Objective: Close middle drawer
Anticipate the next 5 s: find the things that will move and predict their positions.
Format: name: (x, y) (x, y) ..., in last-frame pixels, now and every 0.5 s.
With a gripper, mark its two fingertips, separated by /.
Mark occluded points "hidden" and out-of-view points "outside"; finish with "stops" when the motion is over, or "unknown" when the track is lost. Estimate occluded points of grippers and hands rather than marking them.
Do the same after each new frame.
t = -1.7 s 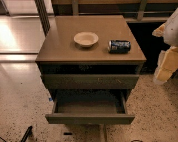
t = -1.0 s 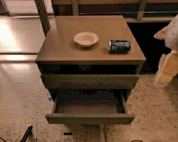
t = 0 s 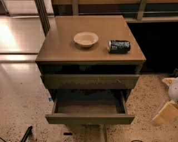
robot gripper: (163, 80)/(153, 124) (157, 89)/(150, 114) (154, 96)/(150, 107) (151, 104)/(150, 106) (145, 114)/(145, 116) (137, 122)/(138, 124) (129, 125)/(129, 128) (128, 125)/(129, 128) (126, 124)/(127, 126) (125, 123)/(126, 126) (124, 123)/(125, 125)

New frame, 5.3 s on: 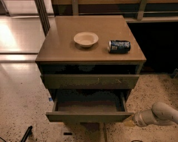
grey middle drawer: (90, 105) (90, 103) (90, 101) (90, 100) (90, 97) (90, 96) (90, 95) (90, 93) stops
robot gripper: (123, 121)/(124, 123) (123, 119)/(123, 122) (123, 117)/(123, 120) (122, 113)/(123, 115) (121, 110)/(121, 112) (119, 107)/(120, 109) (118, 105)/(119, 107) (116, 102)/(117, 104) (116, 102)/(116, 103) (119, 104)/(119, 106) (122, 106)/(122, 108)

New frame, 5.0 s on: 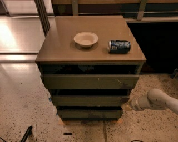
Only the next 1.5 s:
robot gripper: (122, 106)/(122, 108) (122, 105)/(121, 109) (123, 104)/(120, 110) (124, 103)/(119, 110)

